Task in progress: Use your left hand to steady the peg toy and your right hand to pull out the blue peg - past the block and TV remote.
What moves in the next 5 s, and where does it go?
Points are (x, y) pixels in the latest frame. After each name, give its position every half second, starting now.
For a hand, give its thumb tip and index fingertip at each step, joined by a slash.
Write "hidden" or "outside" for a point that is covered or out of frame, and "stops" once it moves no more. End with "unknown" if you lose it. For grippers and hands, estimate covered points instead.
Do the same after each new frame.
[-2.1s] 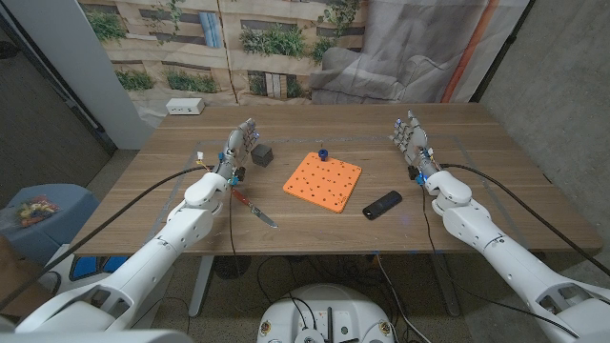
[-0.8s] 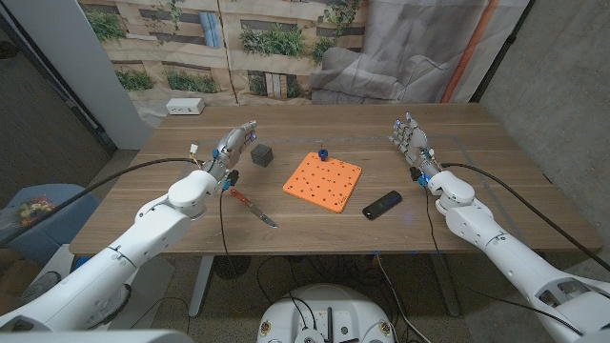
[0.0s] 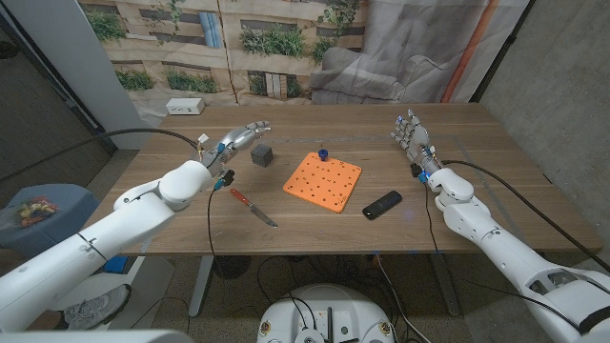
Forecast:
left robot hand: (270, 129)/(269, 122) (282, 139)/(278, 128) (295, 154)/(292, 140) (303, 170)/(305, 153) (311, 184)/(315, 165) (316, 192)/(319, 173) (319, 196)/(320, 179) stops
right robot hand: (410, 110)/(398, 117) (409, 111)/(398, 117) (409, 110)/(398, 116) (409, 110)/(399, 116) (411, 110)/(401, 116) (412, 110)/(402, 116) (412, 109)/(401, 116) (406, 108)/(397, 113) (398, 106)/(391, 111) (384, 108)/(381, 107) (368, 113)/(370, 106)

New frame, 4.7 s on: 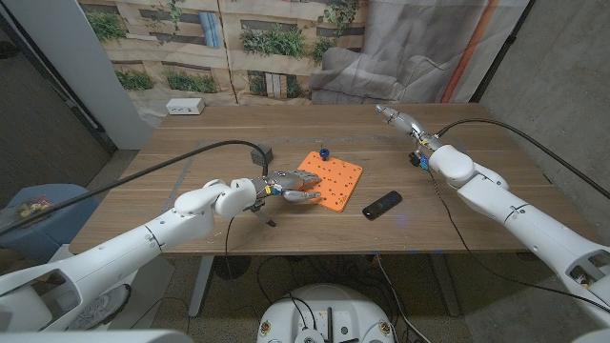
right robot hand: (377, 110)/(377, 106) (361, 116)/(364, 106) (347, 122)/(351, 108) (338, 127)/(338, 110) (332, 133)/(329, 115) (326, 140)/(323, 120) (323, 145)/(322, 125) (323, 149)/(322, 130) (324, 153)/(321, 136) (325, 157)/(322, 142) (327, 158)/(323, 146)

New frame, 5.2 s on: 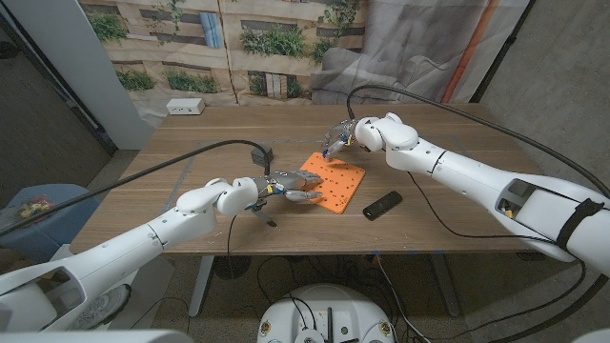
right robot hand: (328, 157)/(323, 148) (328, 158)/(325, 148) (329, 158)/(326, 149) (329, 158)/(326, 149) (329, 158)/(326, 149) (329, 158)/(327, 148) (329, 157)/(329, 146) (329, 156)/(331, 144) stops

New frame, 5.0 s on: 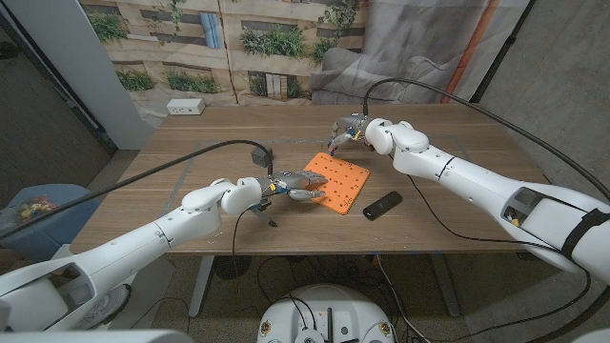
blue peg: (332, 149) (332, 144) (335, 139) (343, 137) (352, 136) (362, 137) (370, 139) (379, 141) (386, 143) (388, 147) (388, 150)
left robot hand: (326, 193)/(328, 181) (325, 193)/(327, 181) (324, 194)/(327, 181) (322, 193)/(325, 181) (322, 191)/(325, 179) (320, 183)/(322, 172) (316, 171)/(316, 160) (313, 159)/(310, 148) (305, 145)/(300, 136) (291, 132)/(284, 126) (278, 125)/(273, 121)
right robot hand: (330, 150)/(333, 140) (330, 146)/(334, 134) (334, 140)/(337, 131) (341, 138)/(345, 128) (350, 137)/(354, 128) (360, 138)/(363, 129) (369, 140)/(371, 131) (379, 142)/(379, 133) (386, 144)/(385, 136) (389, 148)/(387, 139) (388, 151)/(387, 142)

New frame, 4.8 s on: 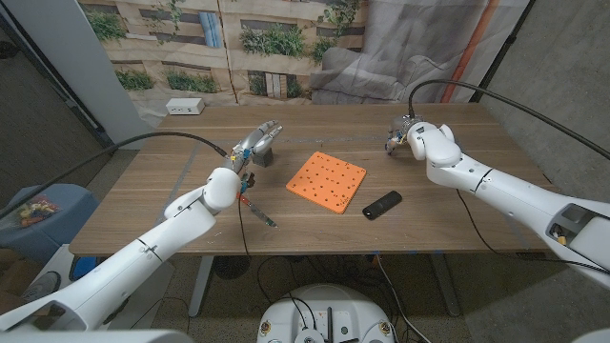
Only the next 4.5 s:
blue peg: (389, 149) (387, 152) (385, 154) (385, 155) (384, 155) (385, 156) (388, 161) (391, 163) (396, 165) (401, 165)
left robot hand: (282, 127)/(276, 122) (273, 123)/(268, 120) (269, 122)/(264, 119) (266, 122)/(262, 118) (265, 123)/(262, 119) (261, 123)/(260, 121) (254, 121)/(255, 120) (249, 120)/(250, 120) (243, 118)/(245, 119) (239, 118)/(241, 121)
right robot hand: (390, 150)/(387, 141) (386, 152)/(386, 144) (383, 154)/(384, 145) (382, 152)/(384, 144) (377, 153)/(382, 140) (374, 153)/(378, 135) (369, 150)/(376, 130) (365, 139)/(375, 121) (366, 127)/(377, 113) (376, 112)/(384, 108)

